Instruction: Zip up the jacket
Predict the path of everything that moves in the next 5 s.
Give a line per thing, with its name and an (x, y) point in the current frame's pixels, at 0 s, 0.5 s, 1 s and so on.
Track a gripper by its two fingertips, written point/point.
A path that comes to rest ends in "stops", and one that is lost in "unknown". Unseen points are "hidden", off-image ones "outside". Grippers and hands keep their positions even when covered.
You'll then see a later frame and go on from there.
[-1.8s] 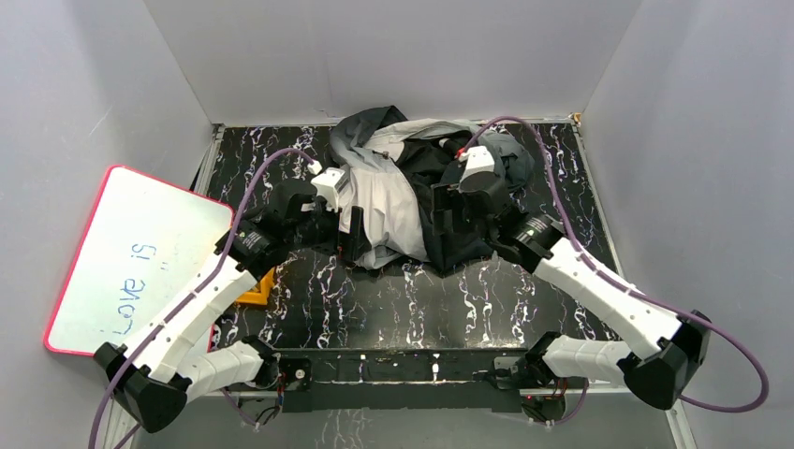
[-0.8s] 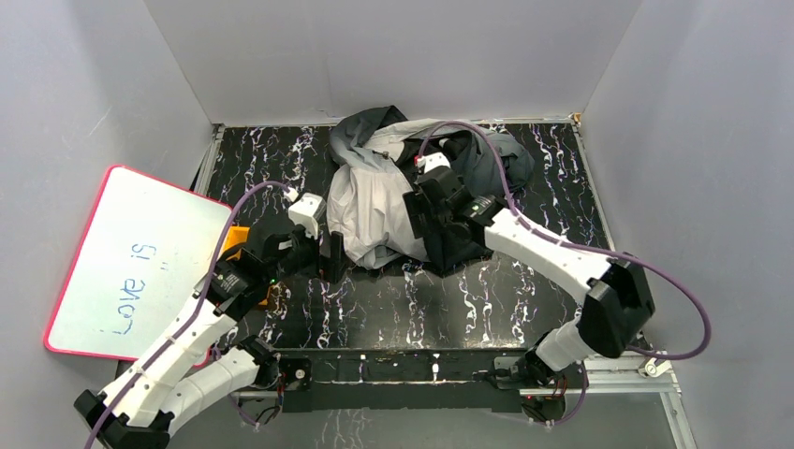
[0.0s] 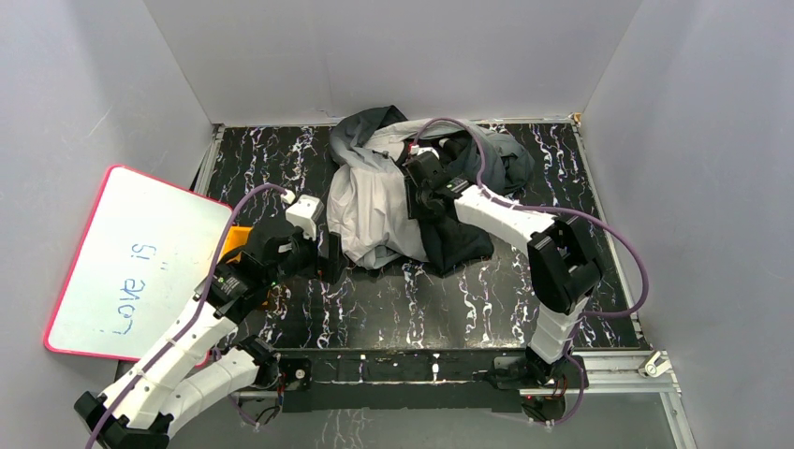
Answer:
grey and black hooded jacket: (422, 189) (420, 189) (415, 186) (408, 184) (411, 188) (412, 189) (412, 189) (413, 189) (411, 181) (389, 171) (379, 172)
robot's left gripper: (310, 247)/(346, 259) (299, 242)/(337, 251) (270, 239)/(312, 241) (269, 240)/(311, 242) (284, 243)/(325, 247) (332, 244)/(366, 247) (373, 243)/(404, 242) (399, 237)/(409, 236) (366, 208)/(368, 208) (273, 136)/(275, 135) (257, 80)/(258, 79)
robot's right gripper: (409, 213)/(417, 212) (378, 194)/(378, 194) (328, 149)/(328, 149) (358, 119)/(358, 119) (390, 147)/(406, 158) (437, 149)/(466, 158) (464, 185)/(495, 194) (447, 193)/(473, 203) (453, 184)/(453, 184) (476, 139)/(476, 139) (517, 118)/(517, 118)

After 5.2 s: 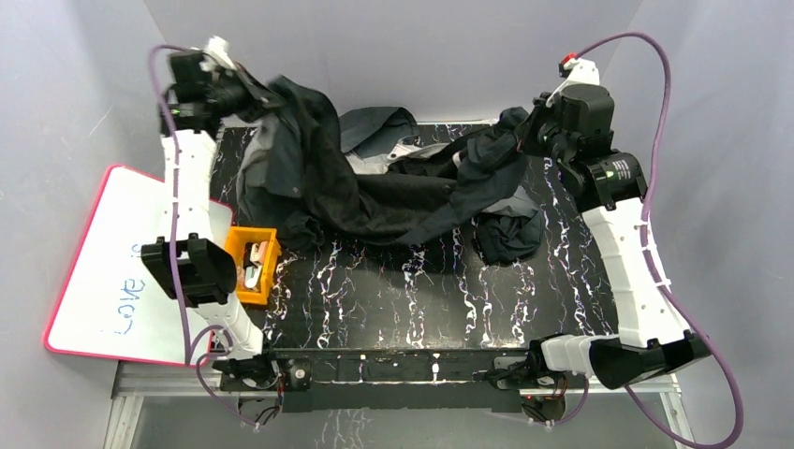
grey and black hooded jacket: (382, 176) (412, 201) (418, 216) (408, 219) stops
robot's left gripper: (287, 101)/(288, 100) (368, 182)/(369, 181) (369, 252)/(370, 252) (374, 274)/(375, 273) (374, 262)/(375, 262) (362, 235)/(368, 233) (345, 231)/(372, 224) (326, 246)/(356, 244) (317, 252)/(349, 252) stops
robot's right gripper: (519, 128)/(519, 128) (506, 144)/(506, 144) (472, 220)/(472, 220) (450, 274)/(450, 274) (431, 285)/(431, 285) (405, 276)/(424, 272) (415, 274)/(442, 268) (443, 307)/(457, 303) (434, 318)/(435, 317) (412, 329)/(413, 329) (407, 318)/(418, 315)

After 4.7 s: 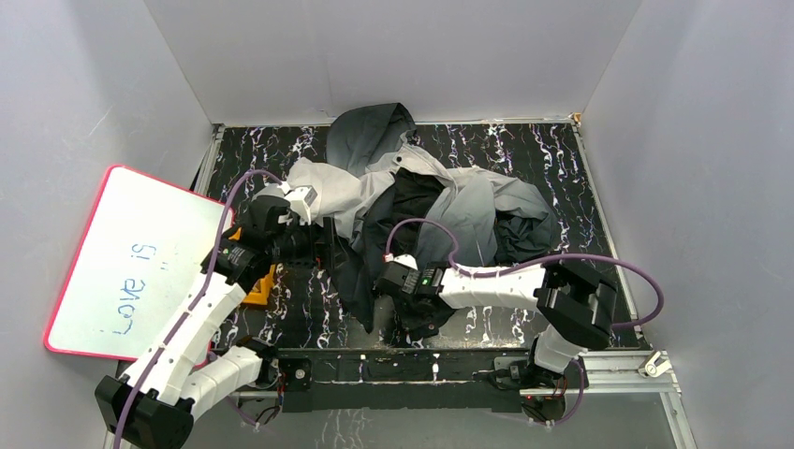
robot's left gripper: (315, 255)/(347, 256) (318, 255)/(349, 257) (320, 257)/(351, 259) (320, 257)/(351, 259) (320, 257)/(351, 259) (320, 257)/(352, 260) (322, 258)/(353, 261) (333, 258)/(361, 261) (362, 268)/(383, 271) (391, 283)/(415, 289) (404, 278)/(416, 281)
robot's right gripper: (407, 327)/(409, 327) (409, 317)/(425, 313) (422, 329)/(447, 321) (418, 332)/(444, 322) (415, 332)/(440, 323) (420, 329)/(433, 323) (418, 324)/(418, 324) (413, 297)/(413, 297) (412, 287)/(412, 287) (416, 290)/(416, 290) (420, 291)/(420, 291)

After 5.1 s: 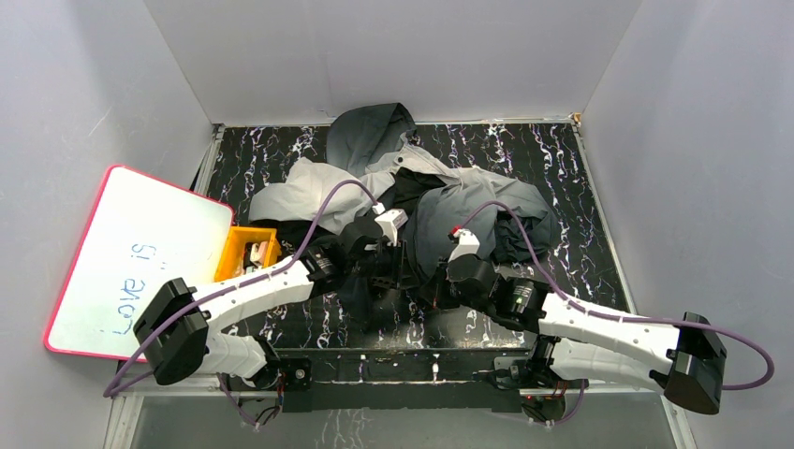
robot's left gripper: (413, 278)/(418, 279) (419, 279)/(420, 279) (420, 284)/(421, 285) (424, 285)/(425, 285) (422, 289)/(423, 290) (423, 292)/(423, 292) (426, 297)/(426, 297) (428, 297)/(428, 298) (429, 297)/(429, 297) (424, 292)/(428, 296) (381, 257)/(405, 265)
robot's right gripper: (421, 291)/(421, 291) (425, 292)/(425, 292) (422, 294)/(431, 294) (423, 296)/(432, 295) (430, 296)/(445, 295) (424, 302)/(442, 303) (421, 304)/(435, 305) (421, 309)/(427, 309) (422, 309)/(422, 309) (423, 307)/(423, 307) (431, 295)/(431, 295)

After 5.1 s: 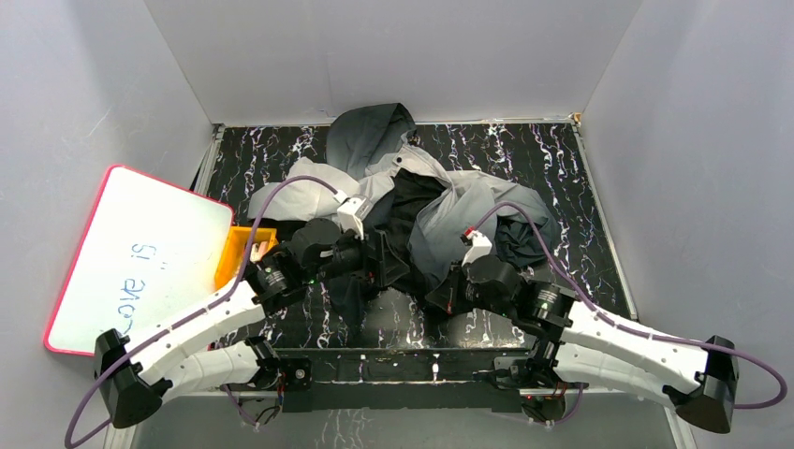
robot's left gripper: (385, 257)/(407, 265) (338, 276)/(368, 279) (357, 269)/(359, 269) (368, 224)/(370, 224) (371, 236)/(392, 242) (352, 254)/(386, 259) (363, 278)/(396, 281) (364, 281)/(395, 284) (363, 281)/(394, 285) (361, 279)/(391, 282) (363, 285)/(388, 288)
robot's right gripper: (430, 296)/(430, 296) (440, 288)/(440, 288) (442, 289)/(442, 289) (447, 288)/(447, 288) stops

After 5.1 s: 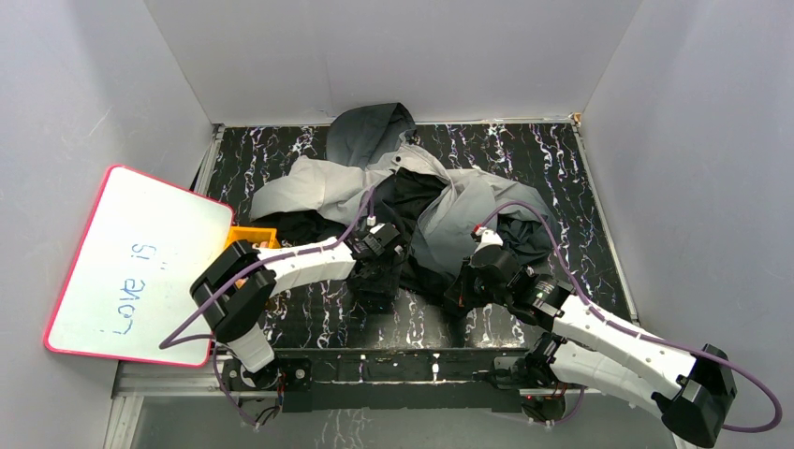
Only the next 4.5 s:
robot's left gripper: (364, 287)/(389, 291) (366, 288)/(386, 291) (380, 287)/(383, 288) (379, 288)/(381, 288) (370, 284)/(372, 284) (372, 259)/(374, 259) (376, 246)/(377, 245) stops
robot's right gripper: (449, 293)/(449, 293) (449, 293)/(449, 293) (449, 293)/(449, 293) (449, 293)/(449, 293) (434, 294)/(434, 294) (412, 280)/(412, 280) (404, 275)/(404, 275) (397, 270)/(397, 270) (395, 263)/(395, 263) (394, 262)/(394, 262)

